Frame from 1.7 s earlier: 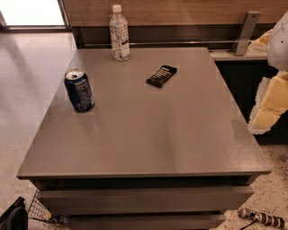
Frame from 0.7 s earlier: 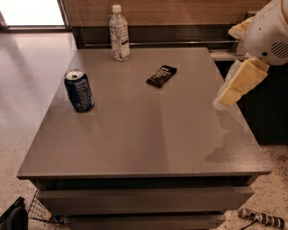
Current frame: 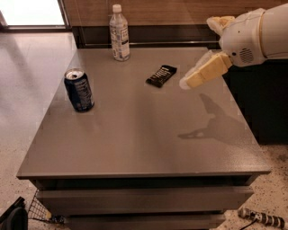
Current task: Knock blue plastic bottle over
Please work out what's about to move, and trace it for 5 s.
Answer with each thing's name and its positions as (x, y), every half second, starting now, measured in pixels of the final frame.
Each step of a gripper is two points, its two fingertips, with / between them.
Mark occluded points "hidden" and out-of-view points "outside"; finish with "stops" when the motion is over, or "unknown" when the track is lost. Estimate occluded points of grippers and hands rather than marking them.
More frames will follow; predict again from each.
robot gripper with yellow fingers: (182, 85)/(208, 21) (176, 75)/(206, 12) (163, 58)/(195, 5) (146, 42)/(180, 0) (131, 35)/(165, 2) (124, 35)/(158, 5) (117, 35)/(151, 9) (111, 35)/(144, 12) (107, 40)/(139, 19) (105, 45)/(134, 27) (106, 43)/(125, 31)

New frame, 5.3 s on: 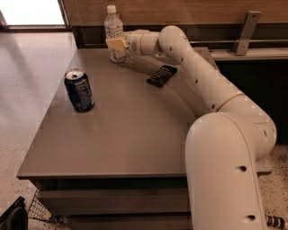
clear plastic bottle with white cap: (115, 36) (113, 36) (113, 35) (114, 33) (118, 31) (120, 31) (122, 39) (122, 47) (119, 57) (113, 64) (111, 66)
robot gripper with yellow fingers: (108, 43)/(120, 35) (106, 43)/(117, 35) (106, 42)/(117, 34) (108, 40)/(117, 33) (111, 39)/(119, 31) (114, 41)/(121, 31) (116, 48)/(122, 38) (118, 56)/(123, 45) (115, 64)/(120, 54) (112, 71)/(116, 60) (111, 73)/(114, 62)

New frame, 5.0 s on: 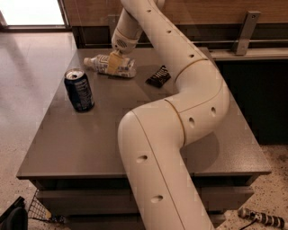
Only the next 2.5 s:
robot gripper with yellow fingers: (111, 73)/(114, 62) (109, 75)/(114, 60) (105, 80)/(115, 55) (111, 74)/(121, 49) (117, 67)/(127, 43) (122, 63)/(131, 40)

